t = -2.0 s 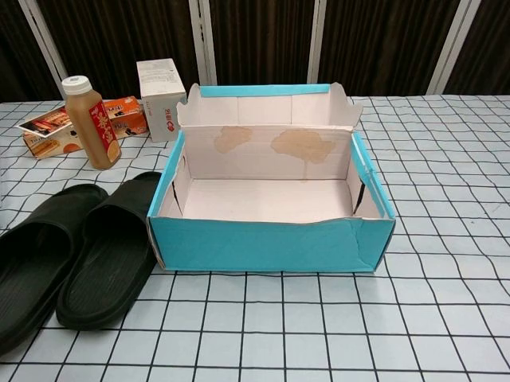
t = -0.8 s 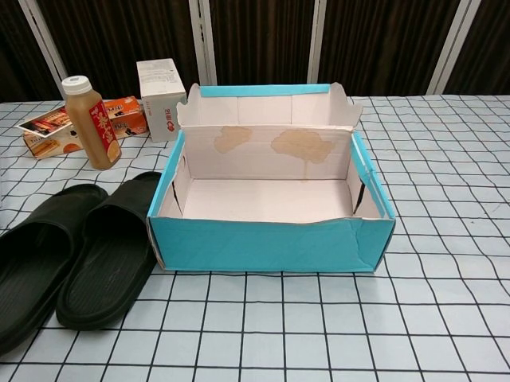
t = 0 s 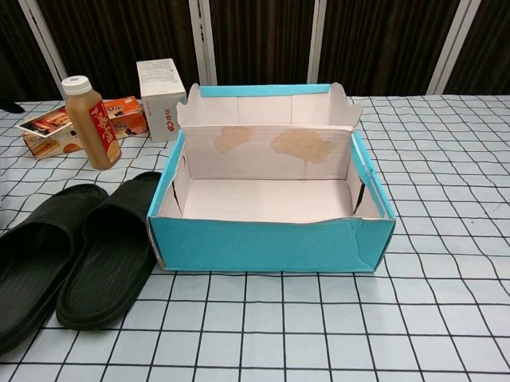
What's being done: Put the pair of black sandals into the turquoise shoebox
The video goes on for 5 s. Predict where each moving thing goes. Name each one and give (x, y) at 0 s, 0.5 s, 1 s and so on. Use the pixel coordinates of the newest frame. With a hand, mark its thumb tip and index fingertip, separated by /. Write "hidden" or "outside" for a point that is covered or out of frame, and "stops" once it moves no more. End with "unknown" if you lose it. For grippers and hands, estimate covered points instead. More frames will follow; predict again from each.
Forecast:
black sandal: (33, 267) (33, 267) (33, 267) (33, 267) (33, 267) (30, 275) (10, 233) (5, 101) (116, 37) (237, 80) (256, 109)
five-fingered robot hand: (0, 175)/(23, 111) (0, 237)/(61, 167) (39, 243)/(66, 174) (41, 250)/(57, 187) (58, 251)/(67, 195) (63, 255)/(70, 204) (28, 206)/(33, 162) outside (166, 21)/(231, 0) (249, 64)/(327, 43) (267, 97)/(340, 76)

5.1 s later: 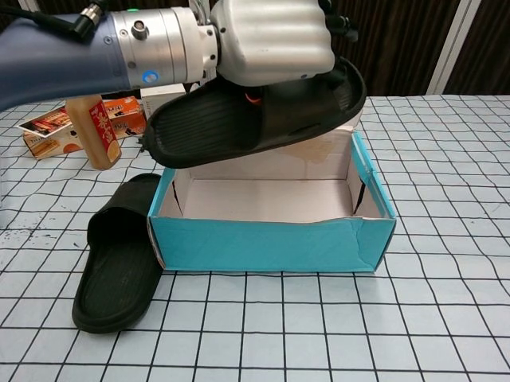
black sandal: (255, 114) (277, 135) (269, 151) (274, 165) (268, 177) (265, 180) stops
five-fingered robot hand: (267, 103)/(338, 82) (288, 127)/(357, 111) (283, 149)/(352, 138) (287, 164)/(355, 152) (280, 177)/(347, 165) (279, 187)/(344, 176) (279, 194)/(345, 181) (275, 195)/(347, 176) (272, 194)/(352, 160) (270, 182)/(357, 145) (237, 144)/(304, 95)

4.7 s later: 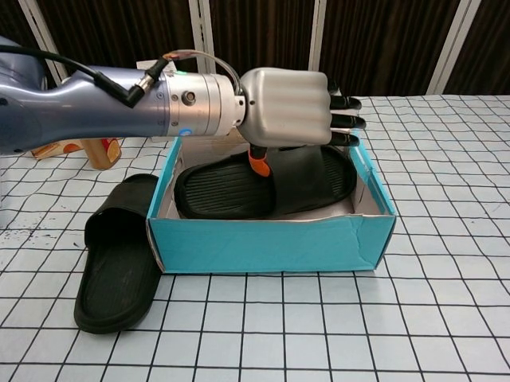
black sandal: (122, 254) (122, 254) (122, 254) (122, 254) (122, 254) (122, 254) (122, 254) (123, 258) (125, 260) (111, 236) (73, 147)
five-fingered robot hand: (269, 175)/(359, 142) (215, 123)/(267, 64) (130, 115)/(150, 60) (60, 168)/(68, 135) (82, 200)/(98, 156) (102, 207)/(118, 160) (120, 215)/(123, 172) (135, 224)/(129, 184) (143, 223)/(129, 185) (129, 200)/(124, 159) (79, 123)/(120, 79)

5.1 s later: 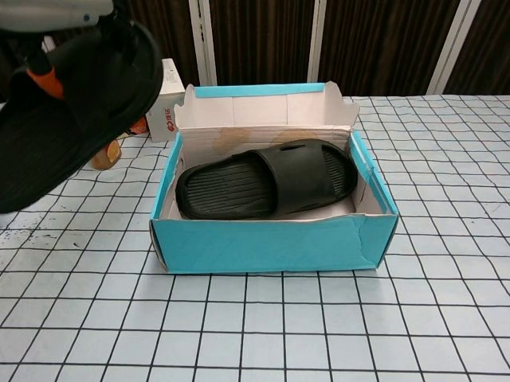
black sandal: (64, 118) (279, 33) (296, 107) (304, 137) (285, 163) (274, 188) (259, 202) (259, 215) (260, 216) (263, 209) (264, 203)
turquoise shoebox: (272, 182) (272, 182) (272, 182) (272, 182) (272, 182) (272, 182) (261, 186) (261, 187) (262, 186) (264, 182) (267, 179)
five-fingered robot hand: (67, 98)/(121, 54) (279, 16)/(363, 0) (307, 107)/(392, 92) (308, 145)/(392, 133) (292, 171)/(371, 163) (283, 197)/(360, 193) (271, 213)/(347, 212) (269, 233)/(349, 229) (265, 235)/(359, 220) (264, 230)/(364, 204) (265, 226)/(365, 195)

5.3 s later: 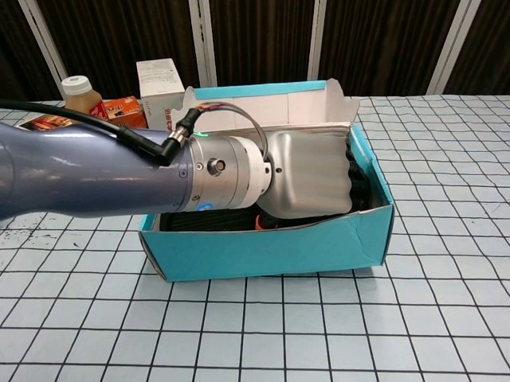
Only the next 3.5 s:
five-fingered robot hand: (266, 234)/(365, 205) (263, 226)/(360, 203) (262, 221)/(360, 198) (263, 224)/(362, 190) (265, 229)/(364, 180) (239, 203)/(351, 131) (56, 116)/(108, 20) outside

